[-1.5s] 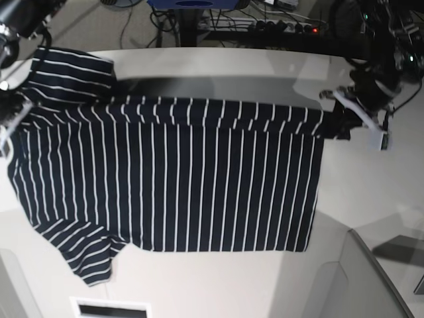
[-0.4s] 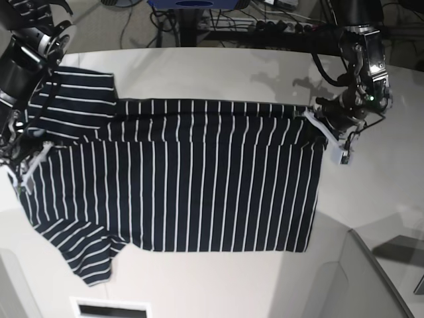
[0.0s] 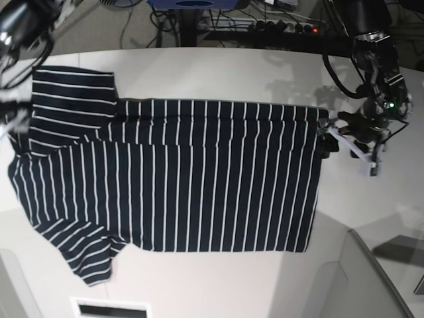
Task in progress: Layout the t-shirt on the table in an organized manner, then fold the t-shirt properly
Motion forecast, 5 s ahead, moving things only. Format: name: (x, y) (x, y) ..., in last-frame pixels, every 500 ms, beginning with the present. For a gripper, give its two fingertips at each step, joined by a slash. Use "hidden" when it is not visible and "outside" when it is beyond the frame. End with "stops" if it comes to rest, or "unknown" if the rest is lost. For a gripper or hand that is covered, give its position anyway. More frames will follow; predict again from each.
robot's left gripper: (349, 153)/(319, 153) (371, 137)/(338, 133) (384, 126)/(352, 126) (383, 126)/(351, 125) (383, 126)/(351, 125) (384, 122)/(351, 121) (384, 122)/(351, 121) (364, 106)/(332, 102) (350, 92)/(322, 94) (339, 93)/(311, 96) (334, 108)/(310, 116)
robot's right gripper: (30, 132)/(1, 130) (52, 94)/(25, 90) (44, 95)/(43, 95) (44, 133)/(43, 133) (64, 198)/(64, 198) (74, 216)/(73, 216) (73, 231)/(49, 230) (35, 140)/(15, 120) (27, 127)/(19, 105) (21, 121)/(21, 120) (22, 119)/(21, 118)

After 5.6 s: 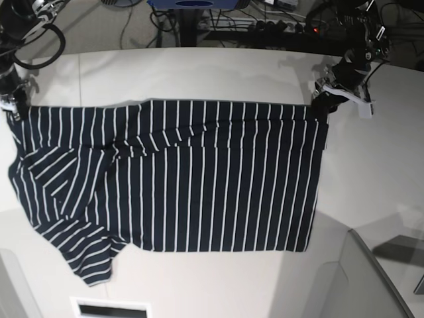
navy striped t-shirt: (162, 179) (163, 178) (166, 177) (168, 192) (167, 199) (169, 178) (170, 161) (170, 150) (171, 143) (171, 141) (172, 138)
robot's left gripper: (323, 110)/(314, 113) (318, 110)/(317, 110) (334, 122)/(334, 123) (350, 154)/(349, 154) (357, 183)/(356, 184) (348, 119)/(347, 120) (337, 101)/(336, 101) (337, 84)/(336, 84) (341, 77)/(340, 77) (341, 75)/(340, 75) (354, 73)/(334, 74)
robot's right gripper: (22, 119)/(21, 118) (29, 123)/(29, 123) (22, 120)/(22, 120) (3, 156)/(2, 155) outside (11, 136)/(10, 136) (16, 107)/(16, 106) (17, 96)/(16, 95) (17, 88)/(17, 88) (17, 88)/(17, 87) (16, 91)/(1, 76)

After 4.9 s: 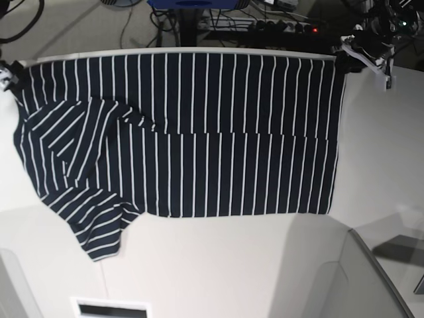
robot's left gripper: (349, 70)/(337, 70) (405, 76)/(380, 85) (401, 77)/(401, 77) (401, 77)/(401, 77) (401, 78)/(401, 78) (401, 78)/(401, 78) (388, 85)/(388, 85) (380, 92)/(380, 92) (326, 87)/(325, 87) (319, 86)/(319, 86) (340, 83)/(340, 83)
robot's right gripper: (20, 94)/(5, 80) (17, 93)/outside (108, 93)/(108, 93) (112, 107)/(111, 107) (101, 151)/(101, 151) (88, 135)/(88, 135) (89, 104)/(88, 104) (31, 93)/(30, 93) (37, 92)/(37, 92) (36, 81)/(36, 81) (31, 84)/(30, 84)

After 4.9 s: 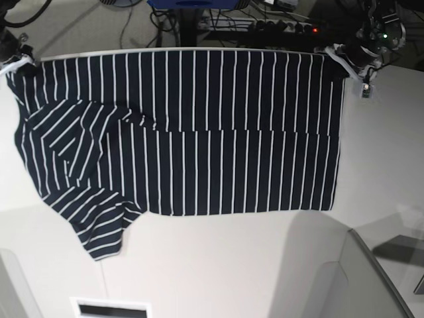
robot's left gripper: (330, 77)/(330, 77) (359, 126)/(359, 126) (378, 108)/(378, 108) (375, 105)/(375, 105) stops
robot's right gripper: (35, 79)/(35, 79) (6, 174)/(5, 174) (26, 180)/(7, 169) (42, 179)/(29, 173) (44, 172)/(42, 172) (34, 166)/(32, 166) (57, 134)/(55, 133) (47, 163)/(29, 159) (56, 170)/(39, 163) (58, 171)/(41, 164) (64, 166)/(47, 162)

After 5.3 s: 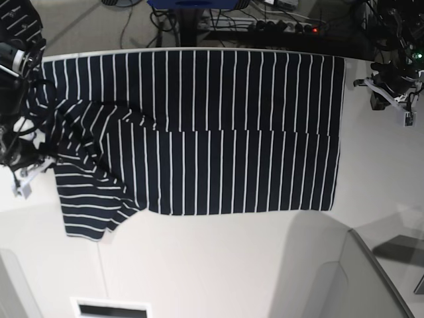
navy striped t-shirt: (180, 134) (179, 134) (179, 134) (179, 134) (178, 133) (178, 132) (178, 127) (175, 122) stops
robot's left gripper: (374, 106)/(374, 106) (357, 108)/(357, 108) (361, 121)/(361, 121) (361, 155)/(333, 154) (339, 161)/(317, 165) (321, 160)/(320, 160) (329, 152)/(328, 152) (329, 124)/(328, 124) (338, 121)/(319, 113) (380, 141)/(353, 140) (349, 146)/(324, 147)
robot's right gripper: (59, 163)/(52, 161) (50, 166)/(50, 165) (51, 167)/(50, 167) (53, 163)/(52, 163) stops

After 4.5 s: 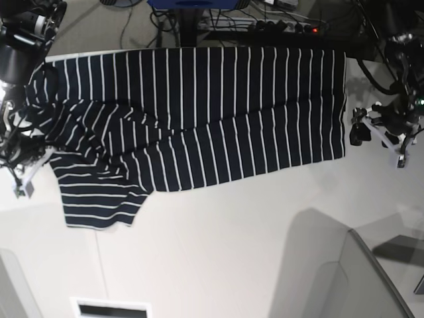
navy striped t-shirt: (176, 120) (176, 120) (176, 120) (178, 124) (182, 129) (186, 134) (186, 139) (184, 138) (181, 130) (180, 122) (178, 116)
robot's left gripper: (381, 142)/(354, 140) (350, 144)/(326, 146) (337, 150)/(334, 151) (336, 156)/(335, 156) (351, 201)/(350, 201) (349, 214)/(348, 214) (344, 213)/(343, 213) (344, 195)/(343, 195) (347, 177)/(345, 177) (358, 179)/(357, 179) (364, 161)/(363, 160)
robot's right gripper: (52, 162)/(51, 162) (52, 162)/(52, 162) (52, 162)/(52, 162) (52, 165)/(51, 165) (50, 194)/(49, 194) (54, 214)/(53, 214) (65, 199)/(65, 199) (61, 193)/(60, 193) (46, 181)/(46, 181) (36, 176)/(36, 176) (43, 162)/(42, 162)

